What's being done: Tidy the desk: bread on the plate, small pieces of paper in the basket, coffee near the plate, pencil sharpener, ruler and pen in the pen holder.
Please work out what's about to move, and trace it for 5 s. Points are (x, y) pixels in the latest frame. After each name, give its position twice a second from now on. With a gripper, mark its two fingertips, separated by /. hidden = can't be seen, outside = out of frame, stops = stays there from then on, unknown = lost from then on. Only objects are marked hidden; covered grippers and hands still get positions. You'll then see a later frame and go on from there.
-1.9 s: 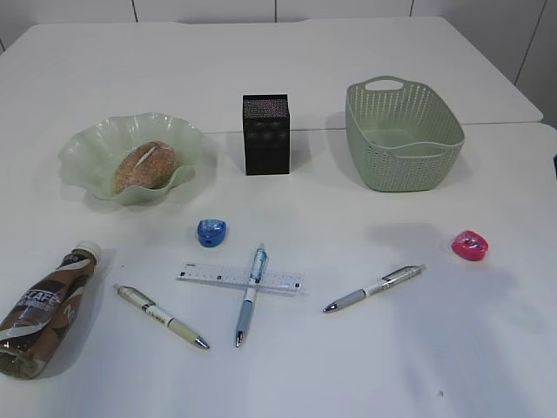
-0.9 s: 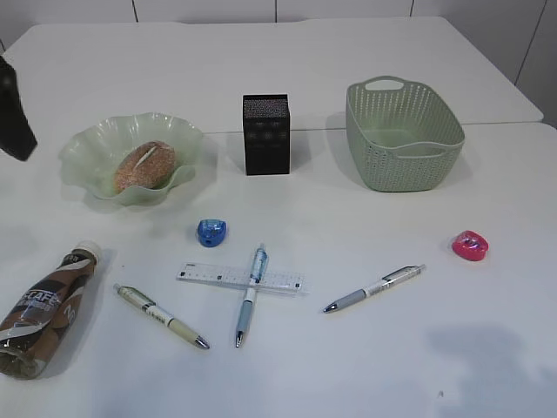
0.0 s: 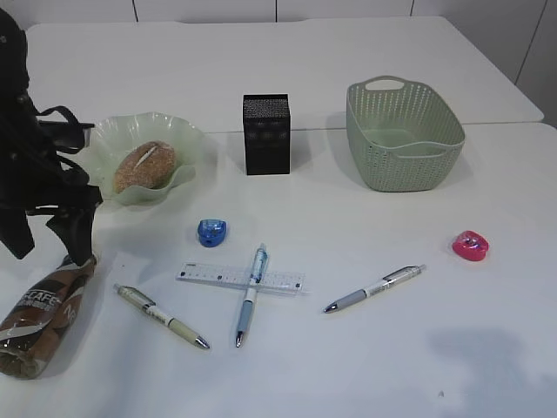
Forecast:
brown coffee bottle: (47, 312) (47, 312) (47, 312) (47, 312) (47, 312) (45, 315) (40, 289) (34, 233) (27, 178) (34, 148) (62, 184)
robot's left gripper: (26, 258)/(77, 263) (16, 291)/(68, 299) (20, 296)/(71, 304) (28, 302)/(78, 309) (34, 311)/(74, 316) (39, 312)/(69, 316) (30, 289)/(61, 292) (13, 218)/(46, 220) (19, 168)/(51, 172) (29, 141)/(61, 145) (65, 181)/(94, 184)

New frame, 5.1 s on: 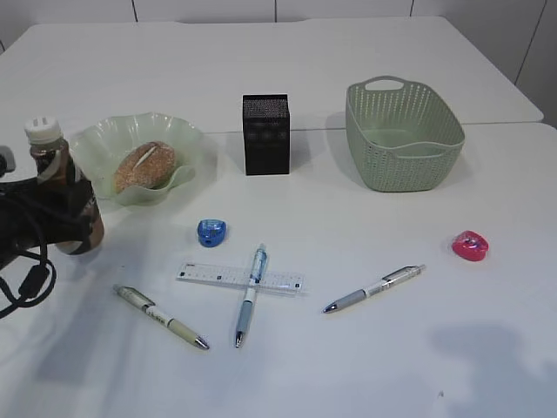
brown coffee bottle: (67, 191) (73, 204) (76, 192) (81, 206) (83, 207) (81, 210) (79, 212) stops
robot's left gripper: (69, 189)/(98, 193) (76, 203)/(104, 206) (79, 191)/(106, 194) (84, 205)/(111, 208) (81, 206)/(113, 207) (78, 205)/(116, 207) (69, 199)/(108, 201) (60, 195)/(108, 199) (56, 176)/(104, 182) (39, 141)/(90, 148) (3, 86)/(59, 93)

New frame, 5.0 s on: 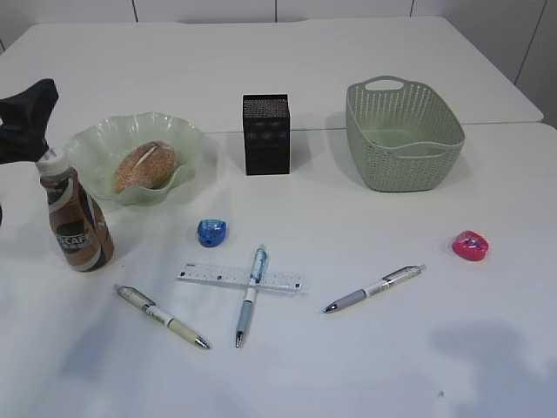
robot's left gripper: (3, 86)/(59, 93) outside/(22, 87) outside outside outside outside stops
robot's right gripper: outside outside outside outside outside outside (495, 220)/(536, 204) (475, 226)/(506, 206) (472, 214)/(499, 190) (469, 235)/(490, 211) (463, 256)/(483, 232)

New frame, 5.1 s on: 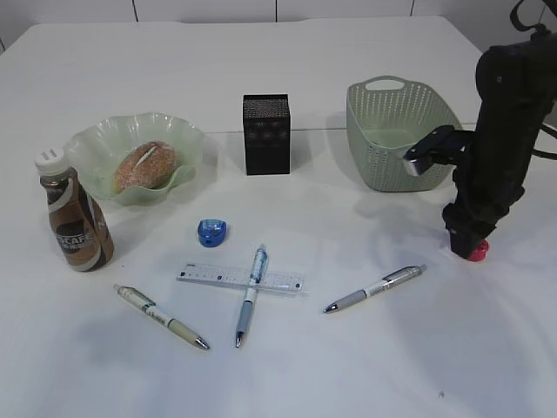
robot's right gripper: (462, 254)/(482, 230) (475, 252)/(497, 229) (464, 255)/(486, 234) (462, 253)/(484, 232) (458, 253)/(480, 232) (456, 251)/(478, 230) (455, 250)/(478, 230) (455, 250)/(479, 231) (457, 253)/(481, 234) (456, 261)/(480, 242) (460, 259)/(484, 239)

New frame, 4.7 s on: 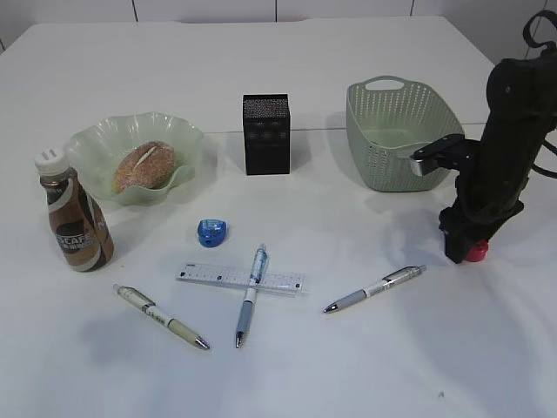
pink pencil sharpener: (470, 246) (470, 246) (470, 246) (471, 248) (455, 238) (428, 219) (356, 170) (291, 71) (275, 54) (271, 65) (271, 81)
robot's right gripper: (455, 259)/(480, 241) (462, 259)/(486, 239) (459, 259)/(483, 239) (463, 255)/(479, 242) (463, 253)/(481, 243) (417, 216)/(437, 214) (351, 186)/(371, 182) (273, 61)/(295, 58) (260, 54)/(281, 53) (262, 61)/(283, 59) (262, 80)/(282, 78)

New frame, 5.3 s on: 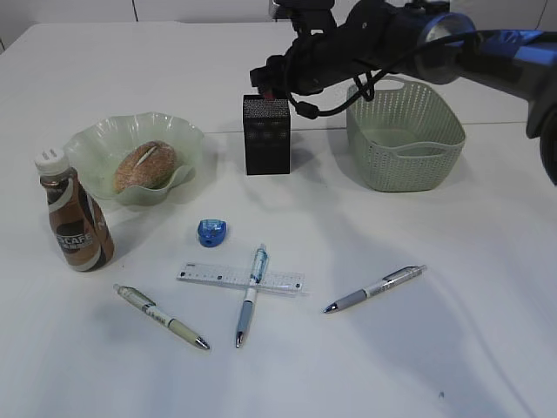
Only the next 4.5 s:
pink pencil sharpener: (271, 89) (271, 104) hidden hidden hidden hidden hidden hidden hidden hidden
robot's right gripper: (263, 88)/(282, 86) (263, 104)/(282, 102) (263, 104)/(282, 101) (260, 105)/(284, 102) (251, 101)/(277, 98) (247, 86)/(272, 81) (313, 104)/(341, 97) outside outside (457, 56)/(498, 46)

